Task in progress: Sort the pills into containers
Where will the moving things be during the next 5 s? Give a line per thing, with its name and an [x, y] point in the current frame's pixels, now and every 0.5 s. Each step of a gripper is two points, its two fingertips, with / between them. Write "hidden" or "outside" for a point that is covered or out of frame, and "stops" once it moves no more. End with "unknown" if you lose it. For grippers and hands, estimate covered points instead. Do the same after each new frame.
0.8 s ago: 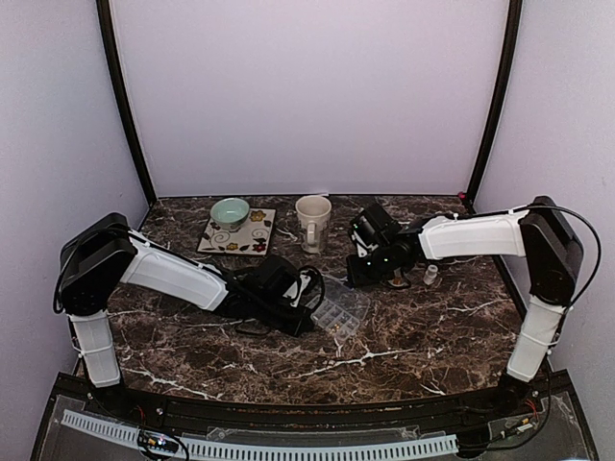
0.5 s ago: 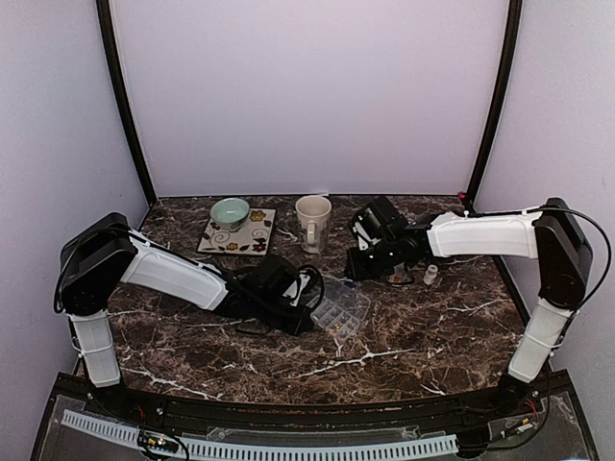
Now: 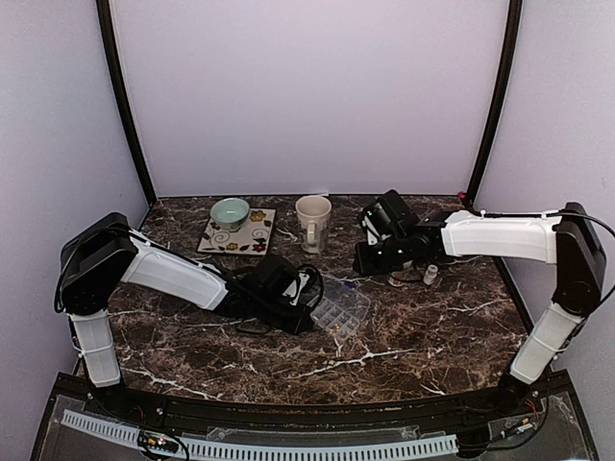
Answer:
clear plastic pill organizer: [338, 308] [338, 308] [337, 309] [334, 311] [330, 315] stops
robot's left gripper: [310, 324]/[310, 324] [310, 324]/[310, 324] [310, 323]/[310, 323] [310, 323]/[310, 323] [310, 323]/[310, 323] [308, 324]/[308, 324] [298, 326]/[298, 326] [298, 314]/[298, 314] [302, 302]/[302, 302] [309, 303]/[309, 303] [310, 309]/[310, 309]
robot's right gripper: [355, 266]/[363, 266] [369, 284]/[377, 283] [359, 294]/[366, 293] [349, 297]/[356, 297] [337, 305]/[345, 304] [330, 320]/[338, 319] [322, 319]/[330, 318] [316, 321]/[325, 319] [319, 319]/[331, 316] [322, 318]/[338, 314] [321, 325]/[345, 314]

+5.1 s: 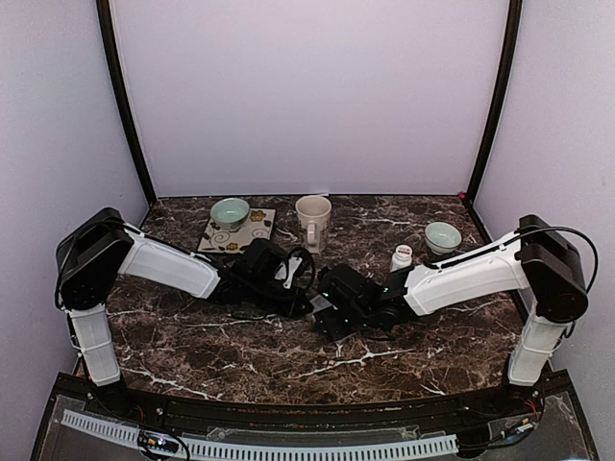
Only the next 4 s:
robot's left gripper: [311, 309]/[311, 309] [312, 308]/[312, 308] [312, 308]/[312, 308] [311, 308]/[311, 308] [311, 307]/[312, 307] [295, 282]/[309, 285] [240, 228]/[268, 230] [174, 212]/[208, 211] [143, 220]/[174, 213]
robot's right gripper: [319, 326]/[347, 313] [321, 336]/[353, 317] [318, 334]/[349, 316] [318, 328]/[343, 313] [317, 326]/[342, 313] [316, 327]/[346, 311] [326, 282]/[365, 269] [413, 215]/[457, 220] [475, 228]/[513, 242]

